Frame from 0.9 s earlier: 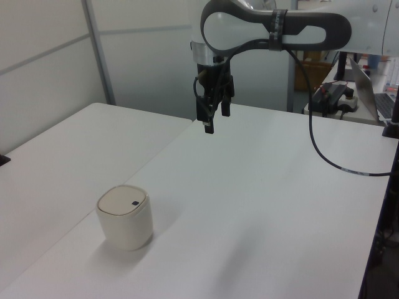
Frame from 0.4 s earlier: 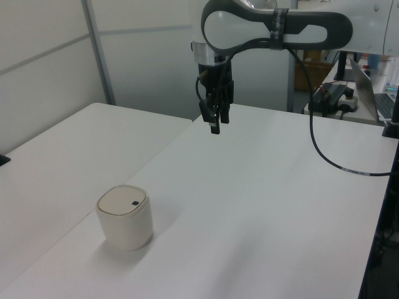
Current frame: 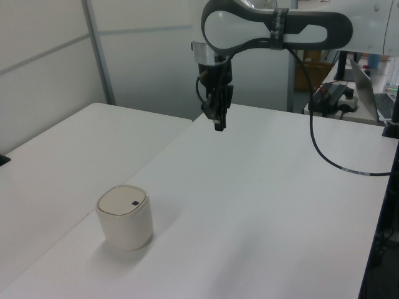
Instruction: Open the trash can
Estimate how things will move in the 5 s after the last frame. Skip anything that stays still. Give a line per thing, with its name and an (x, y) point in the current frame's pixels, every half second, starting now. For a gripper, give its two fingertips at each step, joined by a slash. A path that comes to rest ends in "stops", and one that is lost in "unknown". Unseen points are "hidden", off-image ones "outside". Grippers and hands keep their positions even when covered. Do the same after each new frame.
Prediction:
cream trash can lid: (122, 200) (122, 200) (122, 200) (122, 200) (122, 200) (122, 201) (119, 198) (106, 182) stops
gripper: (222, 128)/(219, 131) (220, 130)/(220, 130) (195, 145)/(195, 145) (160, 173)/(160, 173) (137, 191)/(137, 192) (131, 205)/(131, 206) (131, 205)/(131, 205) (135, 154)/(135, 154) (183, 141)/(183, 142) (203, 136)/(203, 137) (213, 131)/(205, 140)

